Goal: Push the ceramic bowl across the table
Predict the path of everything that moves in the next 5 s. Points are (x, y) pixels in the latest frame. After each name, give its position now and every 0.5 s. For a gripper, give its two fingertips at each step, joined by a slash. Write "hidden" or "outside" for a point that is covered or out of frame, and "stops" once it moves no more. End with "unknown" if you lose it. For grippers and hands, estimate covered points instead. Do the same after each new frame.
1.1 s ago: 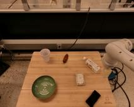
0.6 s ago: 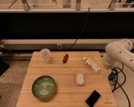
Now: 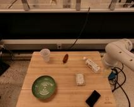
robot's right gripper: (104, 78)/(100, 63) (104, 78)/(100, 63) (98, 80)/(93, 65) (97, 80)/(93, 65) (96, 81)/(91, 66) (89, 83)/(84, 68) (86, 86)/(80, 71) (82, 88)/(76, 74) (79, 90)/(73, 76) (76, 90)/(69, 77) (76, 91)/(69, 78)

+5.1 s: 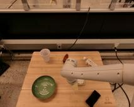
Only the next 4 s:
green ceramic bowl: (44, 87) (44, 87) (44, 87) (44, 87) (43, 88) (41, 88) (38, 89) (35, 90) (34, 90)
robot's right gripper: (75, 90)/(68, 79) (72, 87)/(69, 83) (67, 87)/(67, 86) (63, 87)/(63, 86) (59, 87)/(58, 86) (55, 87)/(55, 87) (54, 87)/(53, 87) (51, 88)/(50, 87) (50, 87)/(49, 87)

